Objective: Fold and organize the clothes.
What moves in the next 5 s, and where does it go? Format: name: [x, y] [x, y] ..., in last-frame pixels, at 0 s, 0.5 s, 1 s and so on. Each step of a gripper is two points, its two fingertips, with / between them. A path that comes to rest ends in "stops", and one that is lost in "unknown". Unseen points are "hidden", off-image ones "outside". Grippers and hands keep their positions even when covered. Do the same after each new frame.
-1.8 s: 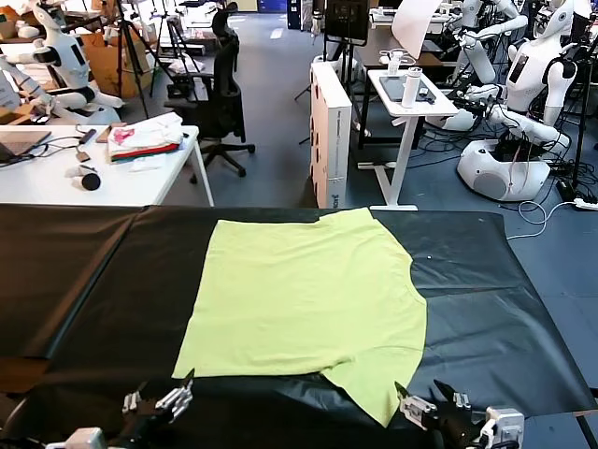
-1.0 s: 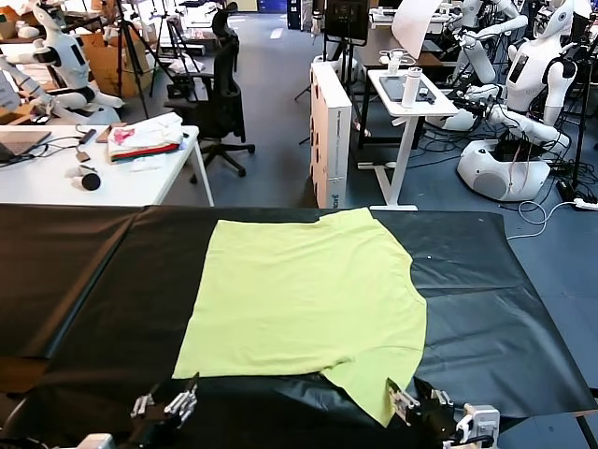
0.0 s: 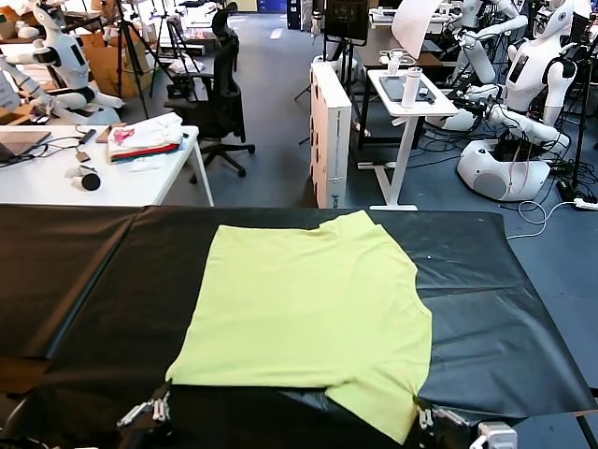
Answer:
lime green T-shirt: [311, 314] [311, 304] [311, 294] [310, 288] [309, 286] [309, 285] [309, 285] [309, 285] [309, 286] [306, 293] [301, 304]
robot's left gripper: [169, 378]/[173, 378] [167, 357]/[171, 356] [177, 327]/[180, 326] [186, 298]/[189, 297] [190, 288]/[193, 288] [175, 297]/[203, 291] [171, 323]/[207, 316] [179, 330]/[209, 325] [192, 328]/[196, 327] [183, 342]/[187, 341] [176, 361]/[179, 361]
robot's right gripper: [417, 397]/[413, 397] [413, 366]/[410, 366] [407, 316]/[404, 317] [396, 293]/[393, 293] [392, 292]/[389, 292] [414, 290]/[381, 294] [435, 309]/[400, 318] [437, 314]/[402, 324] [423, 321]/[412, 324] [429, 334]/[426, 335] [426, 347]/[423, 348]

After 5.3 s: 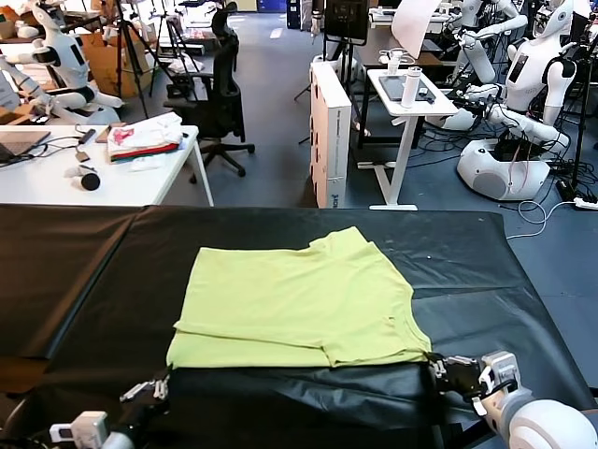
robot's left gripper: [172, 363]/[176, 363] [139, 370]/[177, 370] [154, 310]/[189, 304] [159, 259]/[186, 250] [169, 259]/[193, 248] [177, 259]/[201, 249] [188, 255]/[213, 248] [193, 254]/[216, 247] [204, 248]/[207, 247] [197, 246]/[200, 245] [193, 262]/[197, 261]
robot's right gripper: [423, 349]/[419, 350] [443, 328]/[405, 338] [424, 274]/[393, 277] [398, 227]/[370, 231] [389, 236]/[361, 240] [378, 237]/[351, 242] [377, 239]/[350, 243] [374, 239]/[354, 243] [365, 242]/[362, 242] [370, 234]/[367, 235] [383, 240]/[381, 240]

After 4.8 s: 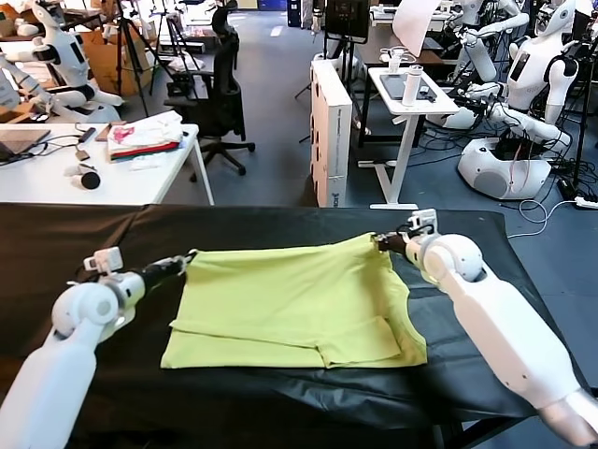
lime green T-shirt: [296, 308] [297, 316] [297, 326] stops
robot's left gripper: [195, 253]/[199, 252] [194, 272]/[198, 272] [188, 292]/[192, 291] [180, 316]/[185, 315] [176, 331]/[188, 328] [151, 322]/[184, 316] [172, 295]/[200, 287] [179, 296]/[207, 289] [191, 294]/[202, 291] [188, 291]/[191, 291] [178, 291]/[192, 287]
robot's right gripper: [378, 232]/[375, 233] [390, 258]/[387, 259] [387, 292]/[385, 293] [390, 309]/[387, 310] [392, 309]/[380, 314] [416, 280]/[383, 290] [416, 279]/[384, 284] [411, 280]/[380, 284] [398, 284]/[391, 285] [400, 287]/[397, 288] [403, 275]/[383, 277]

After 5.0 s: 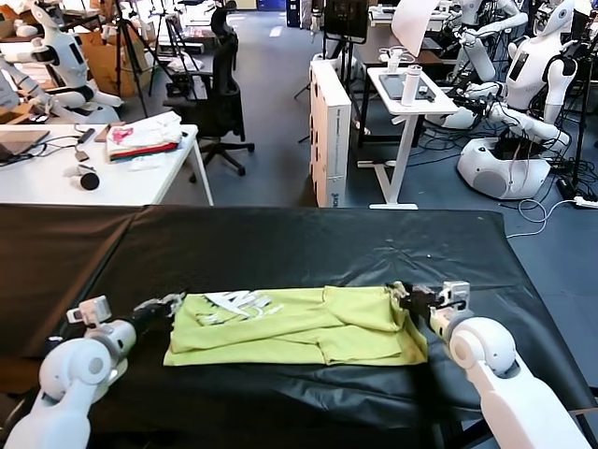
lime green T-shirt: [297, 327] [297, 327] [297, 327] [297, 327] [297, 327] [298, 327] [292, 327] [250, 328] [272, 328] [293, 327] [307, 326]
robot's left gripper: [178, 291]/[192, 287] [157, 303]/[183, 293] [166, 324]/[191, 316] [174, 330]/[198, 322] [184, 331]/[207, 323] [190, 329]/[210, 322] [192, 324]/[196, 323] [146, 317]/[150, 316] [222, 316]/[225, 315] [292, 310]/[296, 310] [328, 309]/[332, 308]
robot's right gripper: [403, 275]/[383, 277] [418, 250]/[384, 260] [455, 284]/[415, 298] [456, 294]/[415, 307] [452, 296]/[412, 308] [449, 297]/[409, 309] [448, 297]/[407, 309] [443, 298]/[403, 309] [447, 326]/[405, 339] [438, 344]/[396, 357] [437, 344]/[395, 357]

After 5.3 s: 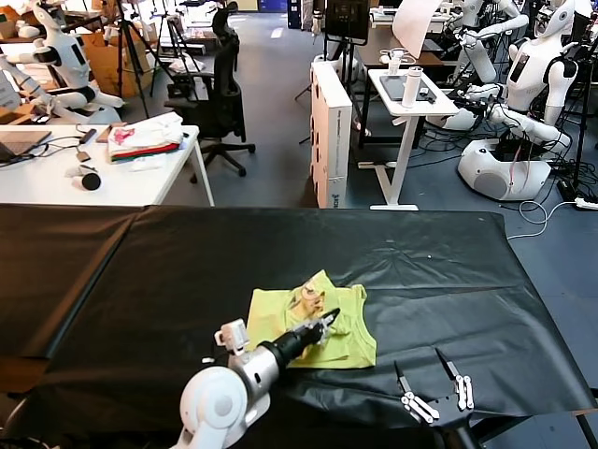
robot's left gripper: [338, 310]/[342, 309] [346, 315]/[350, 314] [345, 322]/[372, 315] [328, 306]/[354, 298] [256, 280]/[287, 276] [239, 277]/[270, 273] [239, 280]/[271, 276] [238, 280]/[269, 275] [236, 280]/[268, 275] [223, 280]/[255, 277] [222, 298]/[253, 293]
robot's right gripper: [436, 345]/[394, 357] [437, 345]/[395, 357] [429, 342]/[388, 355] [411, 327]/[373, 343] [367, 327]/[335, 356] [355, 325]/[329, 360] [359, 330]/[336, 366] [351, 345]/[344, 356] [363, 346]/[361, 349] [398, 322]/[367, 350] [444, 324]/[405, 338]

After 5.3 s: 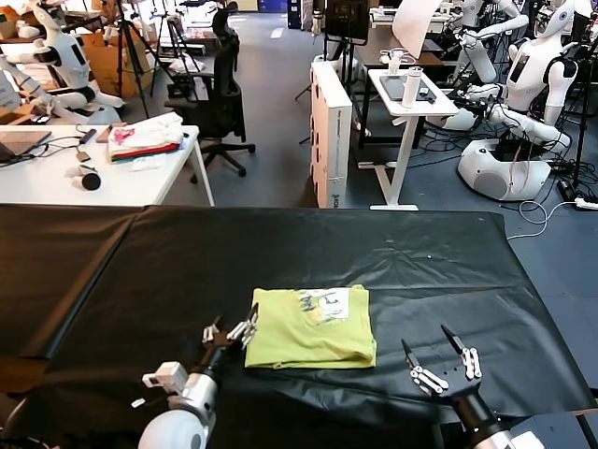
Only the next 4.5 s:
lime green T-shirt: [311, 328] [311, 328] [311, 328] [309, 328] [276, 324] [203, 316] [173, 307] [222, 304] [260, 305] [261, 305]
robot's left gripper: [228, 306]/[258, 301] [240, 312]/[269, 307] [248, 315]/[276, 309] [260, 314]/[268, 312] [245, 307]/[249, 307] [176, 299]/[180, 299] [118, 263]/[122, 262] [245, 273]/[248, 273] [290, 278]/[314, 273] [242, 262]/[274, 259]
robot's right gripper: [442, 323]/[402, 336] [440, 321]/[400, 334] [439, 319]/[398, 332] [435, 318]/[395, 331] [433, 317]/[393, 330] [430, 315]/[390, 326] [430, 311]/[390, 322] [435, 321]/[395, 331] [407, 324]/[371, 332] [355, 303]/[325, 306]

